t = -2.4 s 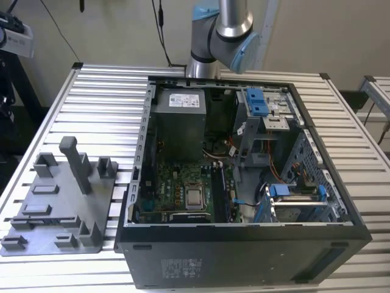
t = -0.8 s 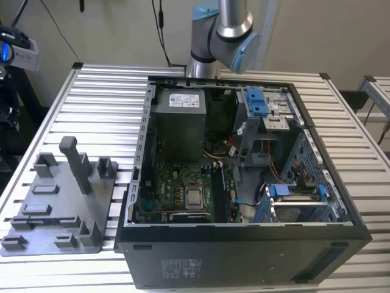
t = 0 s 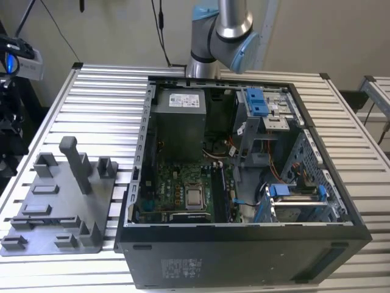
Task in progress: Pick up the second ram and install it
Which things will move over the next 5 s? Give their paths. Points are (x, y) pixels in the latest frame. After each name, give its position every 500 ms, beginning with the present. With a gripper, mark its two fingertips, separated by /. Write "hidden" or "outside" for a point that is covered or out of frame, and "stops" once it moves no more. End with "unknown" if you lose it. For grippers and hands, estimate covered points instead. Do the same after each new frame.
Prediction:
gripper: outside outside outside outside outside outside (0, 182)/outside (3, 184)/outside (5, 184)/outside stops

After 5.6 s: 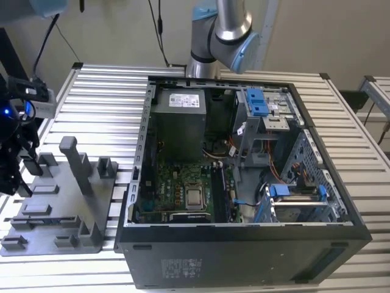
gripper: (9, 188)/(1, 207) (11, 191)/(3, 210) (12, 194)/(4, 213) (14, 197)/(6, 216) (17, 200)/(9, 219) (18, 204)/(11, 222) (20, 207)/(12, 226) (21, 210)/(14, 229) (24, 212)/(16, 231) (26, 214)/(19, 232) (27, 215)/(20, 233)

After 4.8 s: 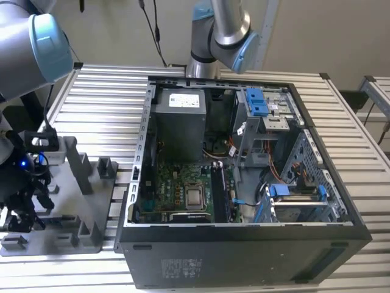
gripper: (27, 215)/(20, 233) (26, 216)/(20, 234) (27, 216)/(20, 234) (27, 216)/(20, 234) (26, 216)/(20, 234) (26, 218)/(21, 232) (25, 222)/(22, 228) (24, 224)/(23, 226) stops

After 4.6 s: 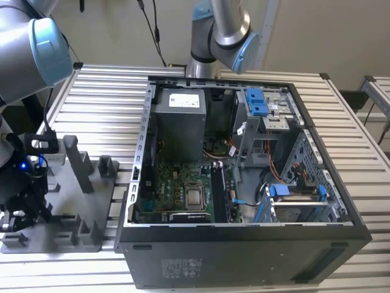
RAM stick: (45, 220) (43, 217) (41, 213) (38, 209) (35, 205) (34, 203) (33, 202) (32, 200) (31, 198) (28, 195) (26, 191)
gripper: (24, 224)/(23, 226) (22, 223)/(21, 225) (18, 220)/(17, 221) (14, 216)/(13, 218) (11, 214)/(10, 216) (9, 213)/(8, 215) (8, 212)/(7, 213) (6, 210)/(5, 212) (4, 209)/(3, 211) (1, 207)/(0, 209) outside

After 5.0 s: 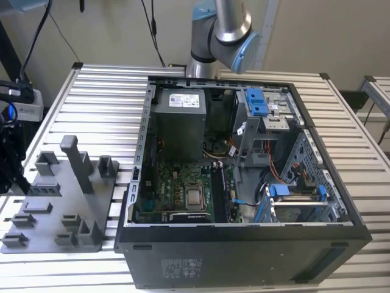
RAM stick: (26, 191) (22, 186) (18, 181) (15, 176) (14, 171) (11, 165) (7, 160) (3, 155) (1, 149) (0, 140) (0, 132)

